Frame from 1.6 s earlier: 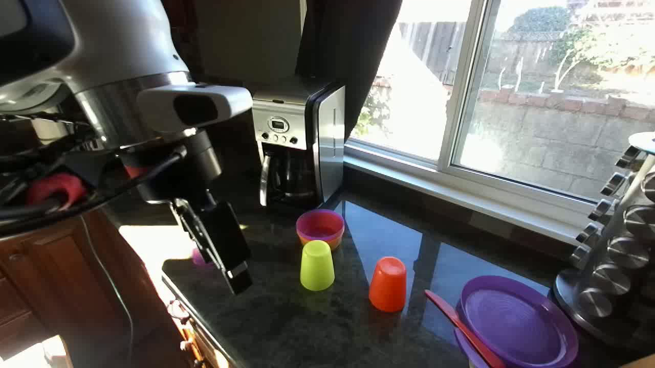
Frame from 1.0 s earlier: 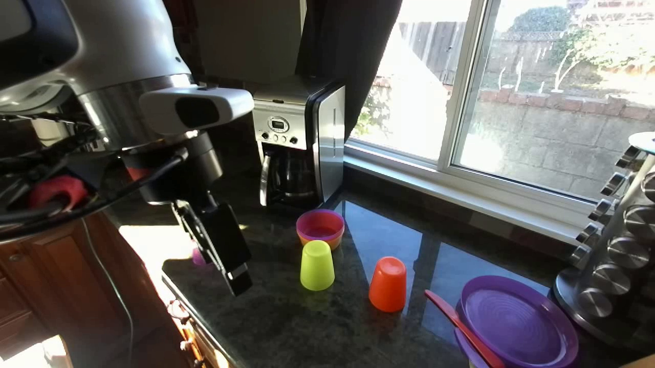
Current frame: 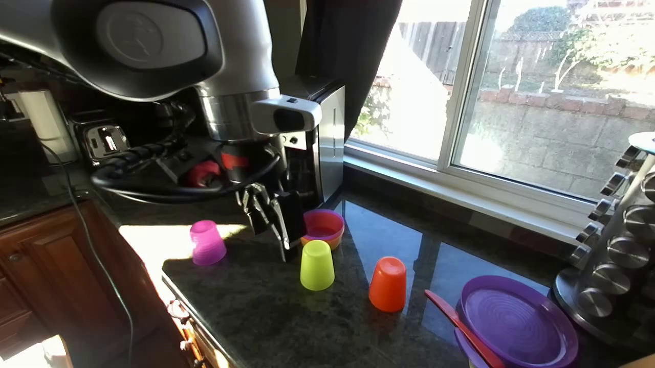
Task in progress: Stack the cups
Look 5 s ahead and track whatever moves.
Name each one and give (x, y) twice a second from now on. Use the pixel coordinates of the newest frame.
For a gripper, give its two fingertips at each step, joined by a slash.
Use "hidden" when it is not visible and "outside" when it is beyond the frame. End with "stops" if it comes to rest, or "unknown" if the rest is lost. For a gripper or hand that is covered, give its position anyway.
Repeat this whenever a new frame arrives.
lime green cup: (317, 266) (317, 266) (317, 266) (317, 266) (317, 266) (317, 266) (317, 266) (314, 264) (336, 242) (371, 210) (406, 216)
gripper: (293, 258)/(263, 234) (318, 253)/(281, 236) (323, 257)/(283, 241) (325, 260)/(286, 244) (330, 258)/(291, 244) (330, 256)/(292, 242) (330, 256)/(294, 244) (325, 257)/(299, 248) (335, 248)/(307, 239) (380, 194)/(348, 185) (424, 211)/(393, 197)

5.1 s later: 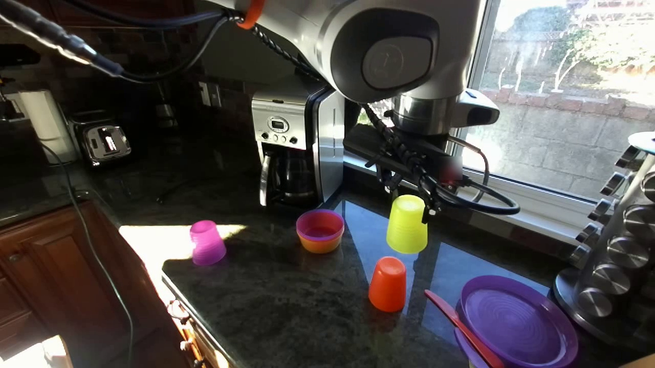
lime green cup: (407, 225) (397, 239) (394, 244) (395, 252) (392, 264) (388, 277) stops
gripper: (426, 221)/(396, 206) (417, 239)/(389, 219) (414, 243)/(388, 223) (414, 251)/(388, 232) (403, 250)/(368, 223) (323, 240)/(292, 218) (250, 242)/(217, 226) (221, 234)/(185, 226) (215, 232)/(186, 229) (217, 224)/(208, 223) (259, 203)/(256, 202)

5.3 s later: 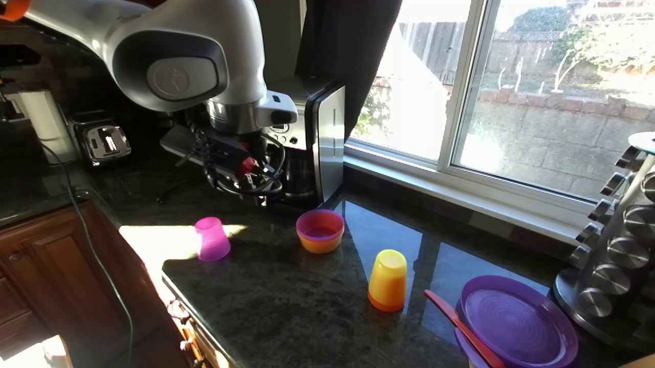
purple cup: (212, 239) (212, 239) (212, 239) (215, 239) (219, 239) (246, 220) (274, 201) (301, 198) (327, 197) (336, 197) (351, 200)
gripper: (260, 203)/(246, 197) (233, 215)/(201, 205) (225, 227)/(194, 218) (223, 237)/(201, 230) (226, 236)/(205, 229) (250, 218)/(231, 209) (280, 199)/(260, 188) (328, 192)/(305, 177) (344, 197)/(320, 181) (344, 197)/(321, 181) (362, 199)/(338, 182)

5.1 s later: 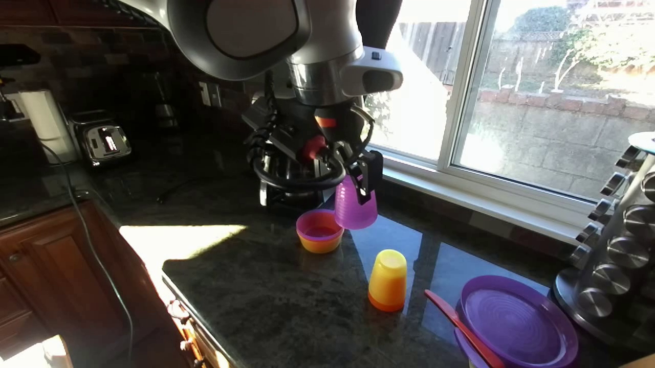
purple cup: (355, 201) (362, 206) (368, 212) (373, 215) (379, 225) (390, 232) (394, 242) (389, 269) stops
gripper: (365, 201)/(341, 184) (371, 212)/(347, 193) (381, 215)/(356, 195) (386, 218)/(360, 197) (393, 230)/(367, 208) (405, 235)/(378, 215) (408, 246)/(382, 226) (415, 253)/(379, 226) (420, 236)/(381, 210) (411, 222)/(371, 195) (393, 212)/(349, 184)

